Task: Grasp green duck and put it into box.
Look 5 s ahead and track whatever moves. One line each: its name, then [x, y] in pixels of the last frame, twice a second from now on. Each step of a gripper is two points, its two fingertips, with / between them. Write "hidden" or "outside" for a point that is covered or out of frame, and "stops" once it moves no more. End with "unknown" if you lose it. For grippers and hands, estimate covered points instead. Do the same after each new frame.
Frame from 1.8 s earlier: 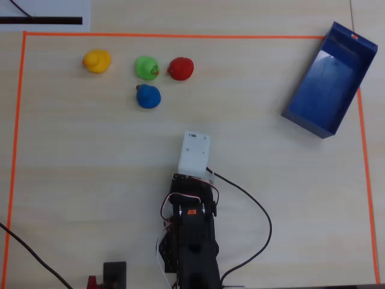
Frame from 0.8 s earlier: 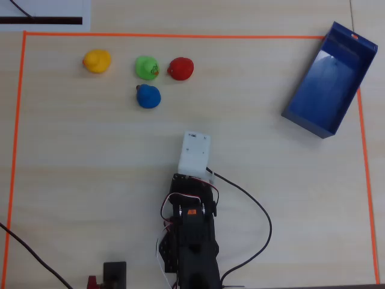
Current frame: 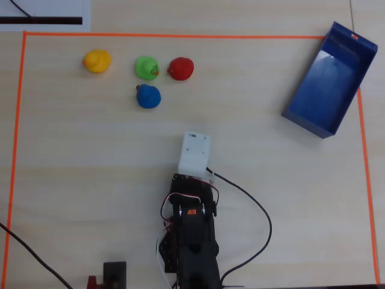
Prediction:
gripper: [188, 178]/[188, 178] [188, 179]/[188, 179] [184, 120]/[173, 121] [158, 55]/[135, 60] [156, 54]/[128, 60] [155, 57]/[127, 62] [153, 57]/[125, 63] [158, 61]/[131, 67] [161, 70]/[137, 75] [160, 63]/[156, 64] [169, 52]/[165, 53]

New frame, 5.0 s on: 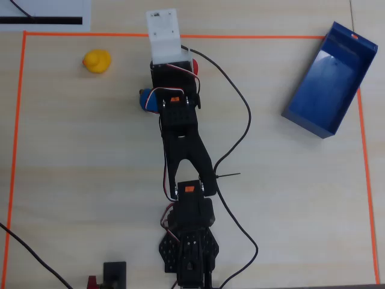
green rubber duck: hidden [219, 34] [302, 54] [350, 65] [347, 65] hidden hidden hidden [327, 79] stops
gripper: [169, 52]/[165, 53] [222, 36]/[217, 34] [344, 68]/[341, 64] [357, 69]/[354, 65] [344, 75]/[341, 72] [341, 77]/[334, 71] [349, 71]/[337, 60] [320, 48]/[319, 48] [237, 109]/[237, 109] [194, 154]/[194, 154] [189, 168]/[189, 168]

